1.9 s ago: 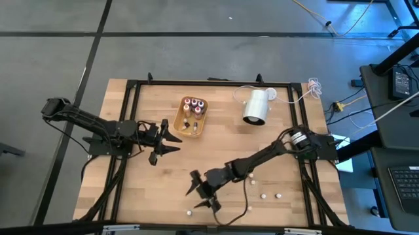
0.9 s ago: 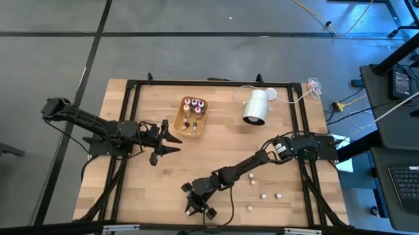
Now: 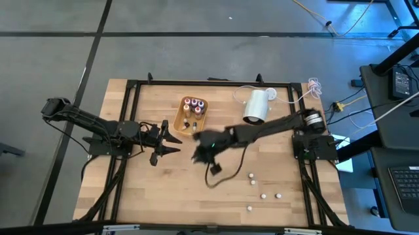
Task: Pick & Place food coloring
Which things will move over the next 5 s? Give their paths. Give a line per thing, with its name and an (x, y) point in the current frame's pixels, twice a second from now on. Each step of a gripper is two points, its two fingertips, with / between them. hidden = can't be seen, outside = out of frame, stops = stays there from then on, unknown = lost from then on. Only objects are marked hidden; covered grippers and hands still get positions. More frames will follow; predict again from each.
robot's right gripper: (194, 163)/(193, 160) (193, 123)/(194, 120) (196, 123)/(197, 121) (197, 125)/(197, 122) (197, 126)/(198, 122) (196, 128)/(197, 121) (232, 171)/(228, 163) (250, 179)/(248, 171) (251, 177)/(250, 169) (251, 178)/(250, 171) (250, 176)/(249, 173)

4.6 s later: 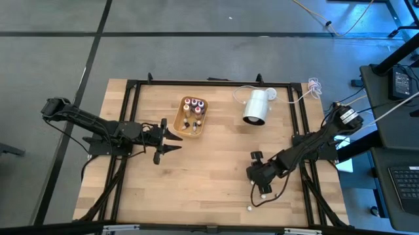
robot's right gripper: (251, 178)/(250, 172) (246, 174)/(246, 171) (217, 148)/(216, 144) (199, 130)/(199, 126) (198, 125)/(198, 122) (199, 127)/(199, 123) (201, 126)/(201, 119) (235, 166)/(234, 158) (254, 183)/(254, 176) (253, 185)/(254, 178) (250, 183)/(250, 180)

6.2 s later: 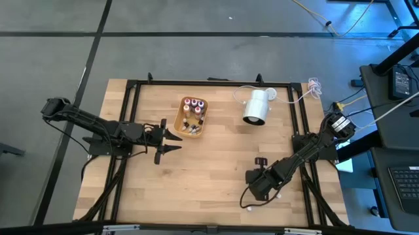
robot's left gripper: (183, 141)/(182, 147) (183, 141)/(182, 147) (183, 141)/(182, 148) (183, 141)/(182, 148) (183, 141)/(182, 148) (183, 141)/(182, 148) (183, 141)/(182, 147) (183, 138)/(182, 144) (181, 127)/(182, 134) stops
robot's right gripper: (254, 182)/(254, 179) (229, 158)/(229, 154) (205, 124)/(205, 121) (199, 125)/(199, 122) (200, 127)/(200, 122) (208, 130)/(208, 123) (250, 174)/(249, 167) (279, 199)/(277, 192) stops

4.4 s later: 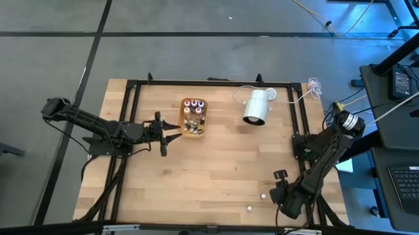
robot's right gripper: (279, 197)/(277, 191) (279, 198)/(277, 192) (278, 200)/(276, 193) (278, 198)/(276, 192) (278, 188)/(277, 185) (243, 157)/(244, 153) (212, 149)/(211, 146) (210, 155)/(209, 152) (210, 156)/(209, 150) (223, 151)/(222, 143) (243, 154)/(243, 146)

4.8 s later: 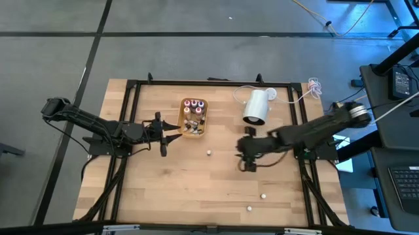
robot's left gripper: (181, 128)/(183, 134) (181, 128)/(183, 134) (181, 126)/(183, 134) (201, 133)/(201, 143) (212, 145)/(211, 154) (212, 147)/(211, 155) (210, 149)/(210, 156) (210, 151)/(210, 154) (211, 151)/(211, 153) (201, 123)/(201, 125) (197, 121)/(198, 122)
robot's right gripper: (236, 156)/(236, 149) (244, 153)/(245, 146) (244, 154)/(244, 146) (243, 152)/(244, 144) (243, 152)/(244, 144) (244, 152)/(244, 144) (244, 152)/(244, 144) (244, 152)/(244, 144) (244, 152)/(244, 144) (244, 152)/(245, 144) (245, 147)/(246, 140)

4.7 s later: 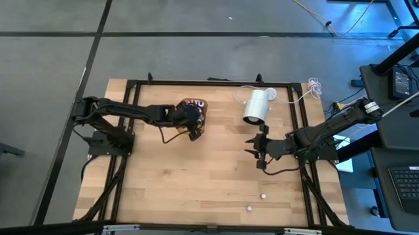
robot's left gripper: (200, 120)/(200, 121) (195, 122)/(196, 123) (194, 122)/(195, 124) (194, 123)/(195, 125) (197, 121)/(199, 125) (203, 135)/(203, 140) (203, 146)/(204, 152) stops
robot's right gripper: (245, 150)/(245, 143) (245, 147)/(246, 140) (245, 147)/(246, 140) (244, 150)/(245, 142) (243, 155)/(243, 148) (252, 183)/(249, 173) (263, 202)/(258, 191) (263, 202)/(259, 191) (263, 202)/(259, 191) (264, 200)/(260, 189) (263, 199)/(261, 193)

